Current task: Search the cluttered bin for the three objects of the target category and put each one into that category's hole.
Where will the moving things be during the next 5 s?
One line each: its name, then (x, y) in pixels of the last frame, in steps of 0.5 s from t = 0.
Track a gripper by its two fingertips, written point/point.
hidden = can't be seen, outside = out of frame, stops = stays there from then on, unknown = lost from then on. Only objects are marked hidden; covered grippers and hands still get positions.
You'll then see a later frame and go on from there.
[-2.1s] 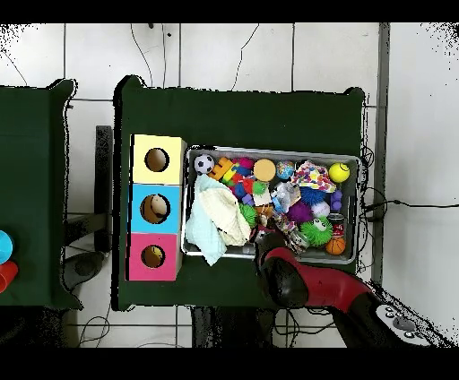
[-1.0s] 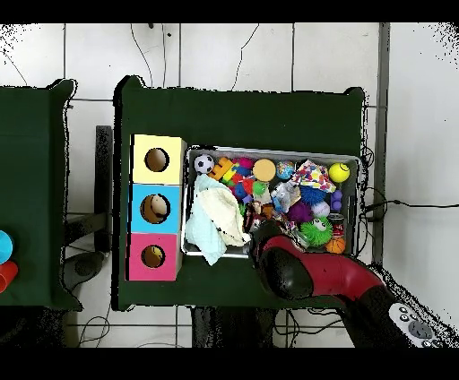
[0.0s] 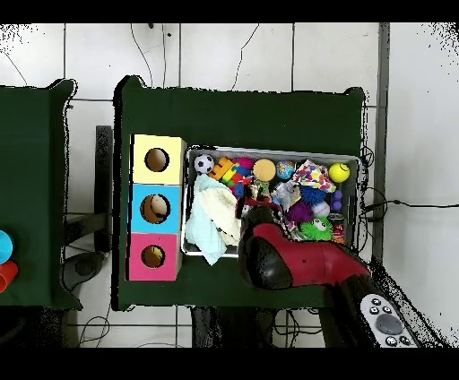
wooden cylinder block: hidden hidden hidden (241, 222) (242, 221) (247, 219) stops
gripper: (253, 190)/(256, 190) (246, 200)/(250, 201) (240, 212)/(243, 213) (238, 218)/(252, 220) (239, 218)/(253, 220) (253, 214)/(267, 216) (263, 213)/(276, 217) (248, 212)/(261, 215) (238, 220)/(251, 222) (250, 219)/(263, 222) (268, 217)/(281, 221)

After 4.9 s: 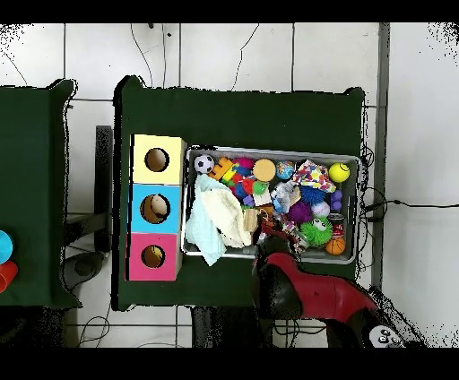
gripper: (265, 216)/(278, 220) (271, 218)/(285, 222) (262, 225)/(275, 229) (252, 229)/(264, 232) (258, 228)/(271, 231) (270, 222)/(283, 226) (274, 221)/(287, 225) (280, 221)/(293, 225) (274, 217)/(285, 221) (267, 210)/(279, 214) (265, 211)/(277, 215)

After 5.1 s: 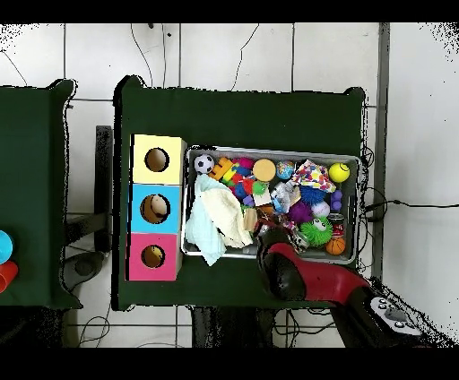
wooden cylinder block: (250, 219) (249, 222) (252, 221) (256, 220) (259, 220) (261, 224) (263, 232) (263, 233) (261, 232) stops
gripper: (263, 211)/(275, 215) (256, 216)/(268, 219) (263, 218)/(276, 221) (266, 226)/(279, 229) (273, 229)/(273, 229) (281, 227)/(281, 227) (286, 226)/(286, 226) (286, 231)/(286, 231) (276, 241)/(276, 241) (260, 241)/(260, 241) (213, 252)/(213, 252)

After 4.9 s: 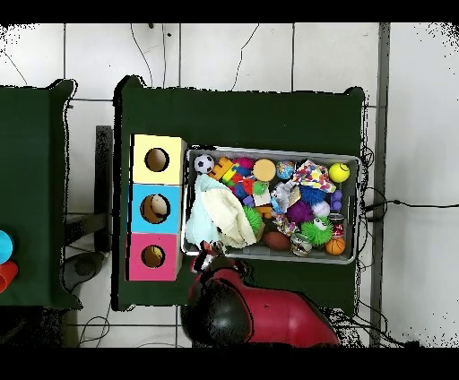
gripper: (222, 249)/(222, 249) (179, 263)/(179, 263) (165, 269)/(165, 269) (173, 267)/(173, 267) (173, 267)/(173, 267) (168, 274)/(168, 274) (170, 273)/(170, 273) (167, 274)/(167, 274) (162, 278)/(162, 278) (161, 274)/(161, 274) (160, 263)/(160, 263)

